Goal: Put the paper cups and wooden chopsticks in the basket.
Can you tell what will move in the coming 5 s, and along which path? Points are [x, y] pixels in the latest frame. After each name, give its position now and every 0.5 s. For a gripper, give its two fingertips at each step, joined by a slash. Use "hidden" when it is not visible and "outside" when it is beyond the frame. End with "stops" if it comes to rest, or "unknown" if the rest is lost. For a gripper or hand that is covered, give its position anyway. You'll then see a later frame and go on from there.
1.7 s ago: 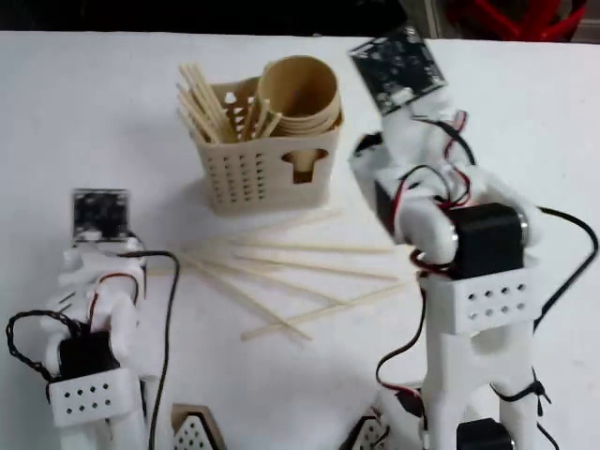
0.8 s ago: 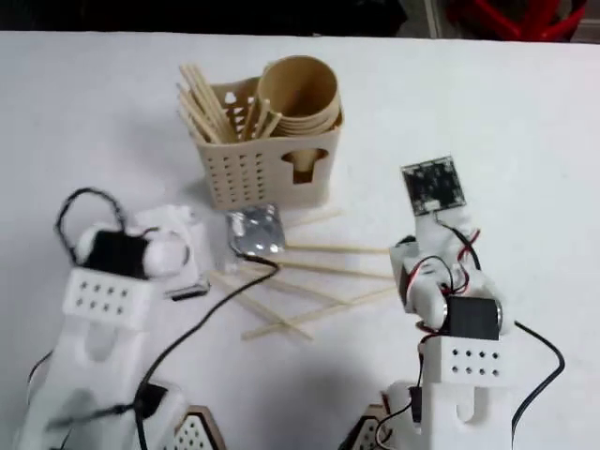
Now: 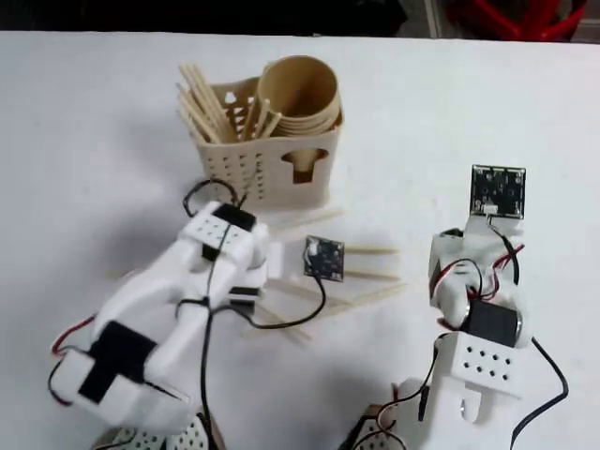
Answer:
wooden chopstick: [245, 296] [241, 291] [236, 278] [231, 157] [230, 67] [235, 71] [245, 114] stops
left gripper: [247, 269]/[245, 305] [252, 278]/[251, 297] [255, 272]/[256, 279] [243, 139]/[250, 144] [233, 35]/[245, 38] [227, 22]/[244, 24] [216, 53]/[249, 56] [234, 96]/[262, 114] [262, 199]/[276, 231] [261, 224]/[268, 260] [262, 245]/[265, 278]

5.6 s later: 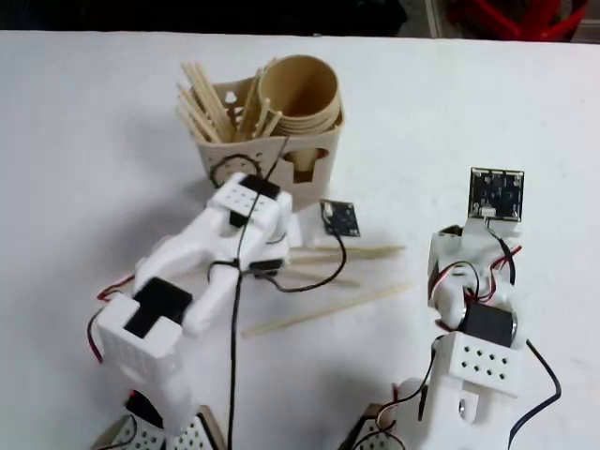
wooden chopstick: [321, 258] [322, 250] [322, 230] [319, 186] [311, 124] [283, 78] [247, 56] [241, 55] [243, 59] [244, 63] hidden
wooden chopstick: [277, 272] [277, 265] [276, 249] [272, 217] [267, 171] [284, 101] [247, 66] [273, 118] [319, 190] [366, 262] [375, 277]
left gripper: [269, 262]/[270, 273] [270, 256]/[272, 266] [270, 241]/[272, 251] [267, 208]/[272, 218] [260, 162]/[267, 170] [261, 106]/[274, 114] [249, 21]/[267, 24] [244, 19]/[263, 22] [242, 40]/[259, 45] [239, 61]/[256, 68] [239, 88]/[259, 100]

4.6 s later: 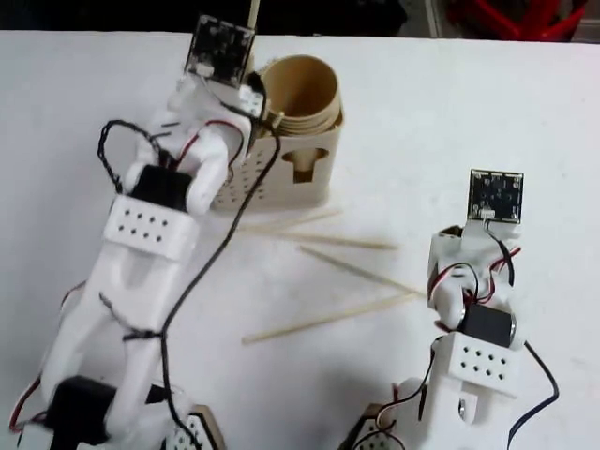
wooden chopstick: [245, 64] hidden hidden [247, 123] stops
wooden chopstick: [328, 318] [328, 318] [328, 318] [328, 318] [328, 318] [327, 314] [321, 296] [305, 233] [273, 143] [214, 53] [235, 66]
left gripper: [239, 66]/[255, 72] [239, 94]/[260, 107] [238, 122]/[265, 142] [266, 184]/[287, 211] [302, 251]/[315, 284] [329, 287]/[335, 312] [340, 287]/[342, 296] [317, 223]/[322, 231] [278, 124]/[287, 131] [216, 8]/[232, 10] [220, 43]/[236, 45]
right gripper: [443, 228]/[459, 227] [443, 228]/[459, 227] [443, 228]/[459, 227] [453, 230]/[469, 230] [472, 236]/[488, 237] [479, 238]/[496, 240] [479, 238]/[496, 240] [479, 238]/[496, 240] [479, 238]/[496, 240] [477, 237]/[494, 239] [475, 236]/[491, 237]

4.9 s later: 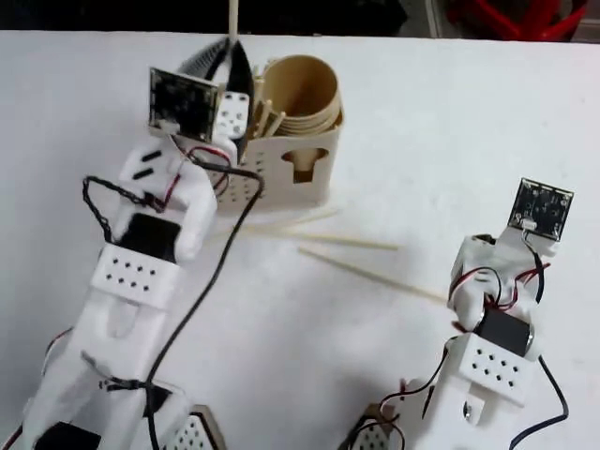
wooden chopstick: [313, 238] [313, 238] [313, 238] [313, 238] [313, 238] [313, 238] [313, 244] [312, 250] [311, 271] [310, 285] [310, 284]
wooden chopstick: [375, 277] [375, 277] [375, 277] [375, 277] [375, 277] [375, 277] [375, 273] [375, 269] [377, 279] [378, 289] [378, 292]
wooden chopstick: [232, 56] [245, 106] [249, 127] stops
left gripper: [227, 38]/[239, 40] [195, 61]/[222, 65] [154, 122]/[186, 125] [117, 204]/[147, 202] [127, 233]/[157, 231] stops
right gripper: [475, 236]/[492, 237] [471, 235]/[488, 235] [443, 238]/[459, 233] [396, 253]/[412, 236] [366, 279]/[373, 249] [343, 270]/[349, 236] [343, 267]/[347, 244] [343, 263]/[345, 252] [342, 278]/[344, 265] [337, 293]/[339, 271] [330, 299]/[333, 269]

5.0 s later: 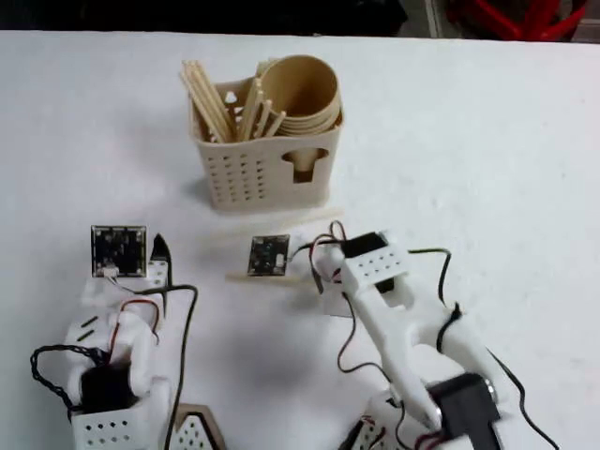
wooden chopstick: [310, 284] [310, 280] [323, 269] [286, 184] [248, 100] [218, 64] [221, 81] [228, 120] stops
wooden chopstick: [378, 292] [377, 287] [386, 284] [334, 213] [281, 143] [239, 103] [229, 101] hidden hidden [254, 130] [254, 130]
left gripper: [128, 233]/[157, 233] [128, 233]/[157, 233] [128, 233]/[157, 233] [128, 233]/[157, 233] [128, 233]/[157, 233] [128, 233]/[157, 233] [128, 233]/[157, 233] [123, 235]/[152, 234] [96, 245]/[124, 240] [69, 255]/[96, 246] [58, 259]/[85, 248]
right gripper: [330, 299]/[333, 269] [327, 285]/[328, 277] [343, 278]/[345, 270] [288, 182]/[295, 174] [234, 86]/[245, 77] [190, 28]/[205, 21] [206, 39]/[225, 34] [237, 67]/[262, 54] [233, 149]/[252, 129] [230, 231]/[242, 204] [206, 263]/[209, 233]

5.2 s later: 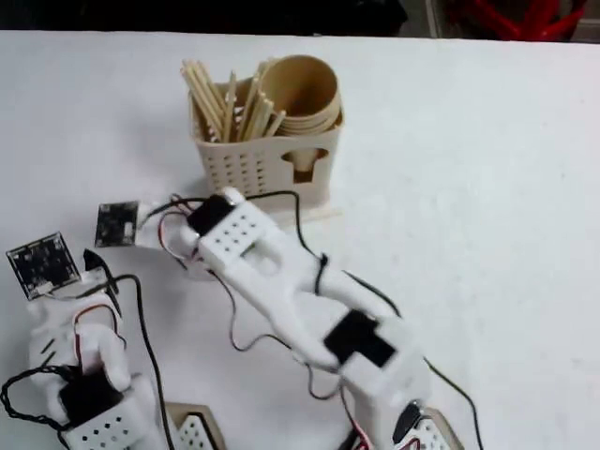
wooden chopstick: [262, 229] [262, 229] [264, 233] [273, 249] [260, 227] [215, 149] [178, 86] hidden hidden hidden [242, 122]
left gripper: [58, 259]/[85, 248] [58, 259]/[85, 248] [58, 259]/[85, 248] [58, 259]/[85, 248] [58, 259]/[85, 248] [58, 259]/[85, 248] [58, 259]/[85, 248] [58, 259]/[85, 248] [58, 259]/[85, 248] [61, 257]/[89, 247] [77, 250]/[105, 242]
right gripper: [190, 262]/[189, 233] [187, 259]/[185, 232] [188, 251]/[188, 242] [188, 259]/[188, 250] [174, 216]/[177, 209] [137, 96]/[148, 93] [114, 0]/[133, 0] [147, 0]/[170, 0] [168, 0]/[202, 0] [208, 0]/[253, 0] [332, 0]/[380, 0]

